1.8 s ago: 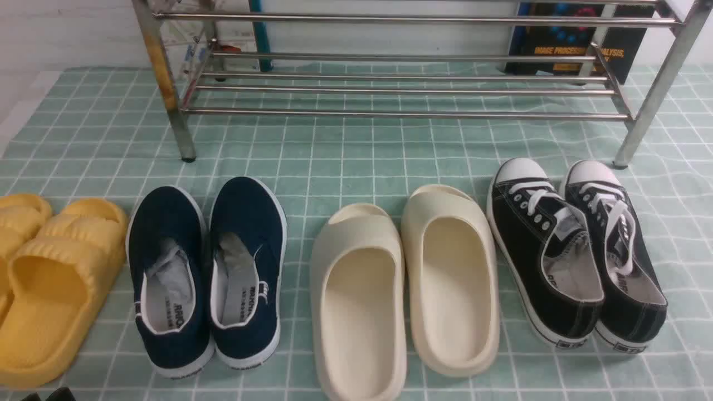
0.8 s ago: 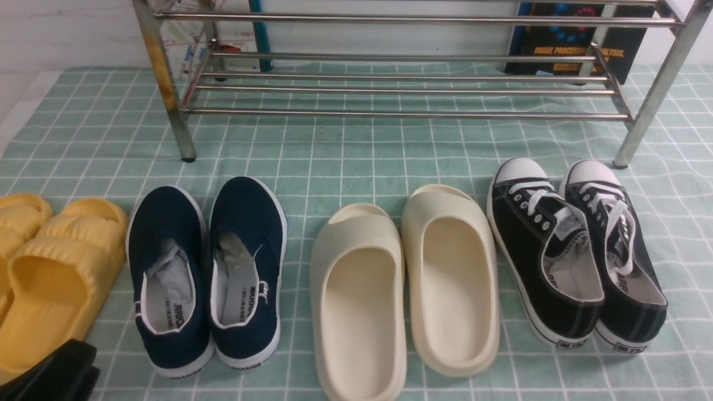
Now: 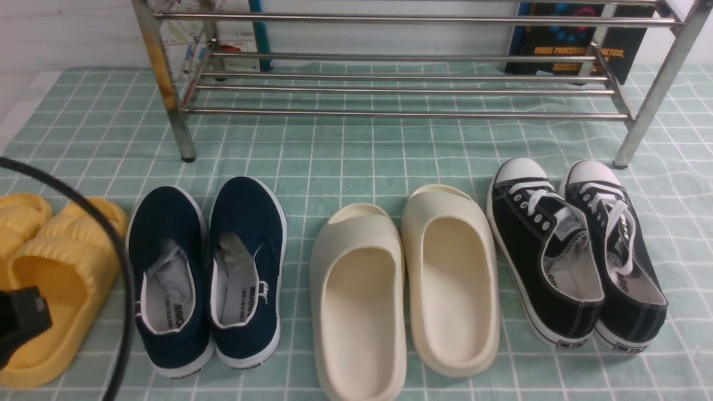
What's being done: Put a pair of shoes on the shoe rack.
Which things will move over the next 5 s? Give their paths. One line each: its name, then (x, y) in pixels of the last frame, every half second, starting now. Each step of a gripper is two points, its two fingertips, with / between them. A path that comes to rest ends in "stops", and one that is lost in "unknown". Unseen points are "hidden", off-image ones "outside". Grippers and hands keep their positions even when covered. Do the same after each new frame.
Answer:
navy slip-on shoe: (170, 280) (170, 280) (170, 280) (170, 280) (170, 280) (181, 233) (207, 175) (249, 110) (257, 94) (256, 94) (253, 104)
robot's left gripper: (20, 312)/(53, 299) (80, 340)/(112, 332) (108, 342)/(137, 336) (136, 310)/(167, 303) (139, 313)/(181, 297) (144, 293)/(146, 293) (178, 195)/(180, 194) (241, 113)/(242, 112) (247, 106)/(248, 105) (245, 106)/(247, 105) (232, 110)/(252, 103)

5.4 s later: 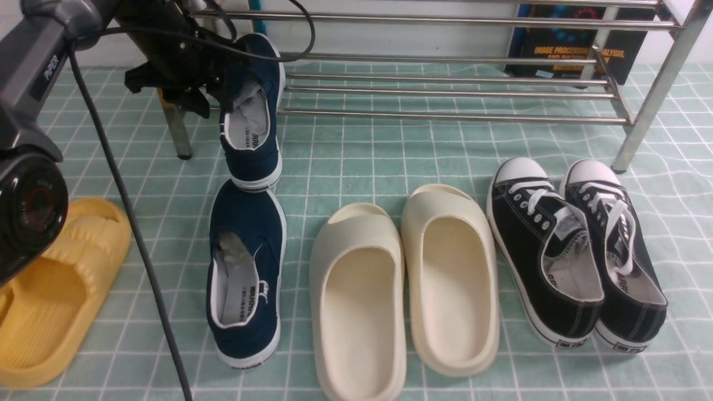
navy slip-on shoe: (252, 113) (252, 114) (252, 114) (252, 114) (254, 98) (257, 80) (259, 71) (260, 65) (257, 70) stops
robot's left gripper: (223, 108)/(244, 103) (170, 17)/(174, 17) (200, 80)/(200, 80) (257, 190)/(257, 190) (255, 179)/(255, 179) (250, 115)/(250, 115) (245, 115)/(245, 115) (239, 104)/(248, 103) (192, 59)/(222, 56) (184, 120)/(220, 114) (191, 295)/(225, 289)

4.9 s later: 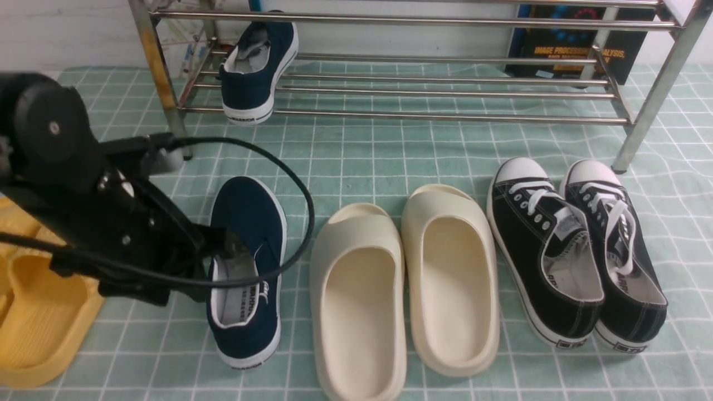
navy slip-on shoe: (246, 272) (246, 271) (245, 271) (289, 181) (324, 108) (325, 100) (325, 92) (326, 86) (326, 82) (322, 67) (317, 74)
robot's left gripper: (180, 290)/(215, 284) (204, 290)/(242, 284) (228, 312)/(235, 311) (278, 175)/(279, 175) (315, 125)/(315, 125) (314, 100)/(317, 99) (305, 79)/(322, 74) (285, 55)/(303, 53) (342, 150)/(342, 150) (320, 113)/(321, 113) (238, 5)/(263, 4)

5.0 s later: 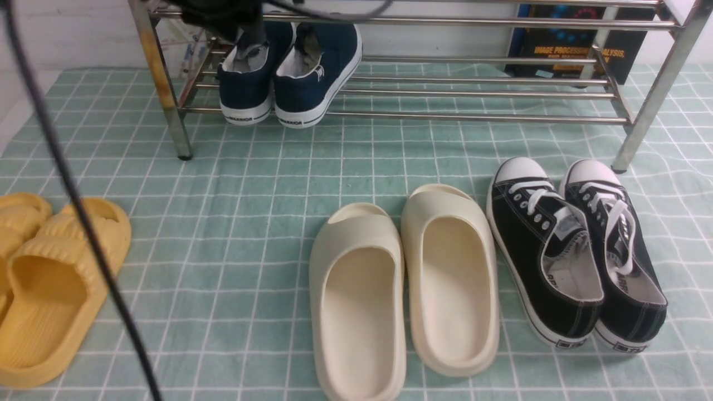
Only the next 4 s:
robot's left gripper: (253, 24)/(276, 24) outside outside outside (12, 360)/(12, 360) outside outside stops

